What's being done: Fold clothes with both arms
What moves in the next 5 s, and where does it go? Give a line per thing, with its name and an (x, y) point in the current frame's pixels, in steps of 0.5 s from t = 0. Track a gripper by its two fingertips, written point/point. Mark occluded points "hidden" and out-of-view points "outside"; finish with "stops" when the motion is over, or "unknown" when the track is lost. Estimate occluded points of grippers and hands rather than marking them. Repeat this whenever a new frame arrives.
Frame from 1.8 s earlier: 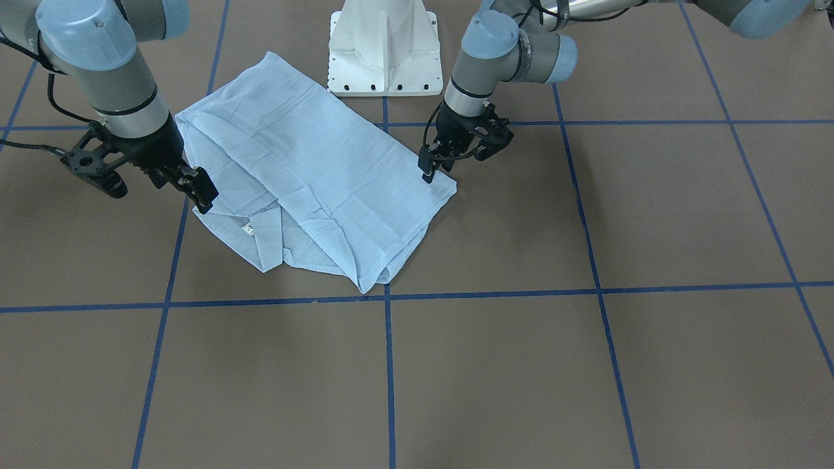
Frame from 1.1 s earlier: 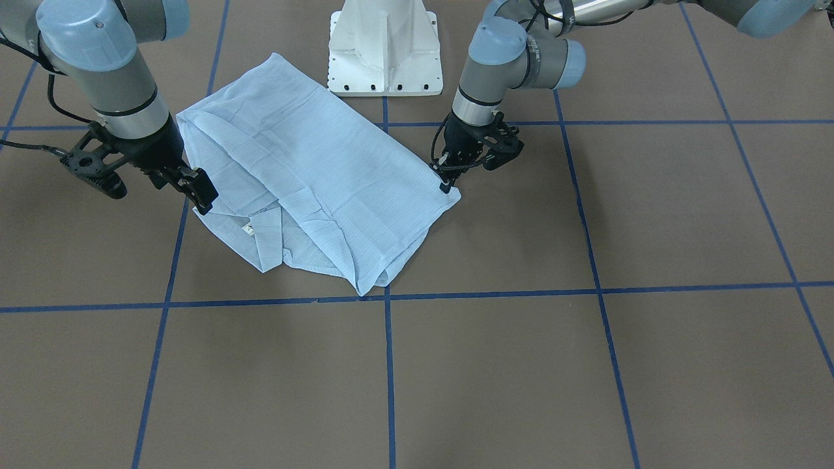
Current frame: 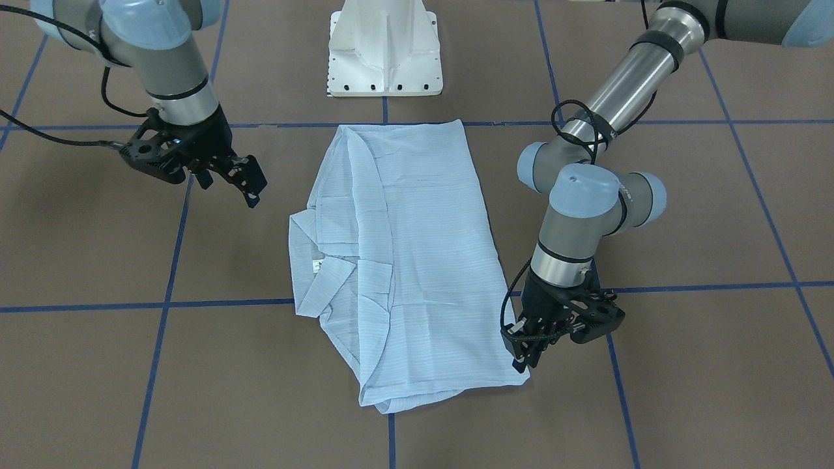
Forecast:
robot's left gripper: (524, 366)/(521, 367) (540, 323)/(507, 330) (566, 286)/(534, 288) (574, 283)/(541, 284) (576, 282)/(544, 284) (577, 281)/(546, 284) (574, 277)/(541, 278) (571, 274)/(539, 275) (570, 270)/(539, 270) stops
robot's right gripper: (255, 204)/(212, 188) (327, 173)/(283, 166) (366, 156)/(322, 160) (375, 157)/(336, 167) (371, 154)/(335, 165) (353, 160)/(317, 172) (310, 159)/(272, 171) (300, 156)/(260, 166) (337, 146)/(295, 143) (354, 139)/(326, 124) (349, 144)/(332, 126)

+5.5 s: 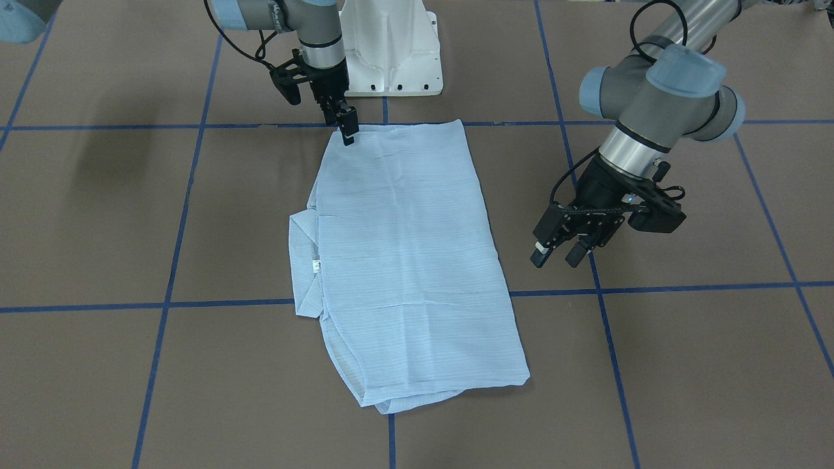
light blue shirt: (409, 268) (409, 268) (409, 268) (409, 268) (409, 268) (409, 267) (408, 266) (408, 266) (407, 264) (405, 256) (402, 249)
robot's left gripper: (568, 265)/(536, 265) (569, 265)/(537, 265) (570, 265)/(537, 264) (572, 261)/(541, 261) (572, 259)/(541, 258) (523, 223)/(497, 228) (473, 143)/(455, 154) (464, 119)/(449, 131) (461, 117)/(448, 128) (454, 125)/(454, 125) (446, 105)/(446, 105)
robot's right gripper: (349, 145)/(332, 127) (349, 146)/(332, 127) (348, 144)/(334, 129) (346, 141)/(339, 134) (344, 137)/(344, 136) (341, 130)/(341, 130) (339, 125)/(339, 125) (338, 125)/(338, 124) (339, 124)/(338, 124) (338, 125)/(338, 125) (333, 117)/(333, 117)

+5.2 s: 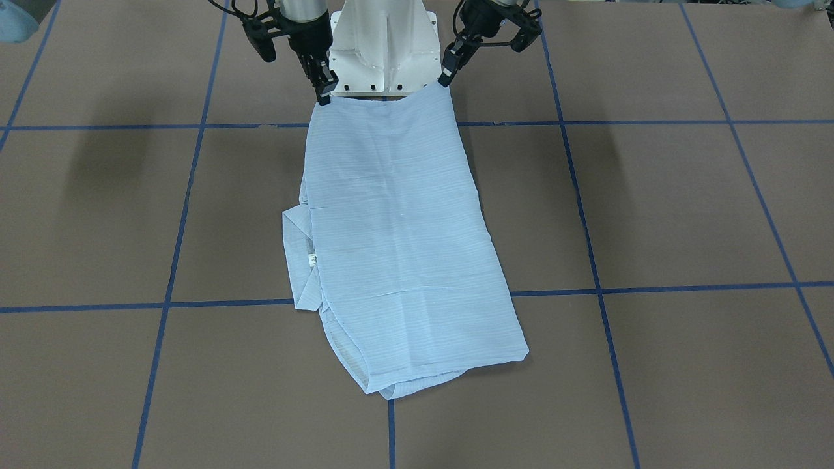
light blue shirt: (401, 246) (401, 245) (404, 267) (407, 284) (410, 293) stops
robot's left gripper: (442, 87)/(442, 87) (450, 86)/(450, 86) (468, 140)/(468, 140) (492, 216)/(492, 216) (517, 292)/(517, 292) (528, 325)/(528, 326) (540, 336)/(525, 347) (557, 334)/(533, 346) (587, 287)/(544, 284) (712, 268)/(662, 252) (814, 236)/(761, 219)
robot's right gripper: (325, 106)/(325, 106) (321, 113)/(320, 113) (341, 181)/(341, 181) (362, 256)/(362, 256) (377, 317)/(376, 317) (377, 345)/(377, 345) (380, 368)/(377, 365) (376, 407)/(340, 375) (253, 403)/(204, 378) (58, 365)/outside outside

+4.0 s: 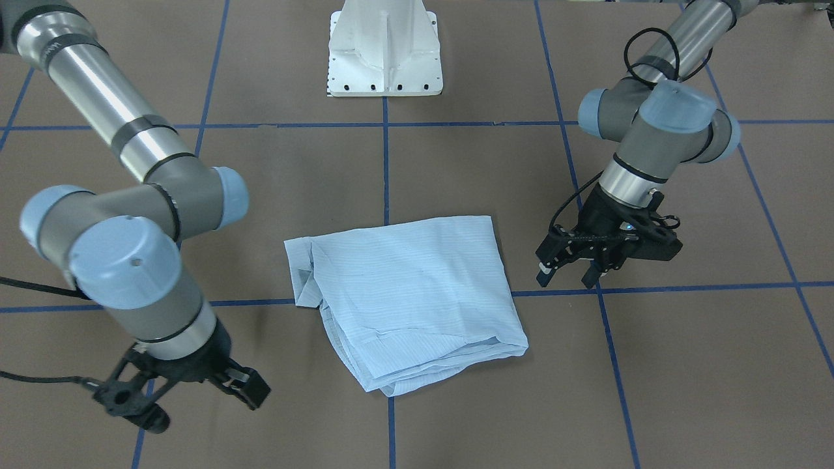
robot's left gripper: (583, 288)/(541, 287) (705, 269)/(655, 253) (811, 237)/(758, 220) outside/(795, 197) outside/(826, 155) outside/(824, 130) outside/(825, 129) outside/(825, 133) outside outside outside
robot's right gripper: (261, 404)/(213, 379) (67, 367)/(6, 358) outside outside outside outside outside outside outside outside outside

